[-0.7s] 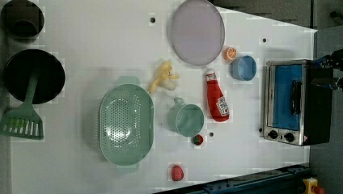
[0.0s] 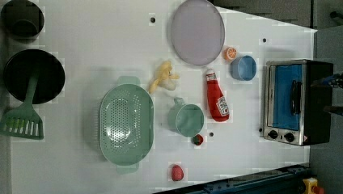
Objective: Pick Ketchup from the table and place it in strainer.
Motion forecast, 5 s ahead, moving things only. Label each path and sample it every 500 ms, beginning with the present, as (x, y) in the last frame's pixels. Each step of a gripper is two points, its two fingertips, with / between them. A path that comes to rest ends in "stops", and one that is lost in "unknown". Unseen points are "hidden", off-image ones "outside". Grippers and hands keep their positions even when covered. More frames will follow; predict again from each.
red ketchup bottle: (217, 98) (217, 98) (217, 98) (217, 98) (217, 98) (217, 94) (227, 94) (239, 92) (245, 81) (185, 105) (133, 126)
black robot gripper: (314, 83)/(324, 109) (280, 92)/(288, 107) (246, 101)/(253, 105) (225, 103)/(233, 104) (211, 107)/(221, 107) (209, 107)/(220, 107) (220, 107)/(230, 107) (230, 107)/(242, 107) (233, 100)/(247, 102) (172, 122)/(187, 122) (118, 140)/(134, 139)

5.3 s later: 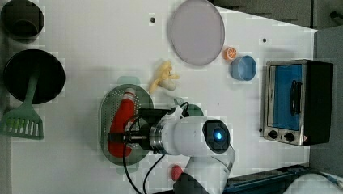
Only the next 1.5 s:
black robot gripper: (108, 138)/(124, 137) (136, 120)/(152, 123) (199, 105)/(220, 118) (244, 98)/(264, 118)

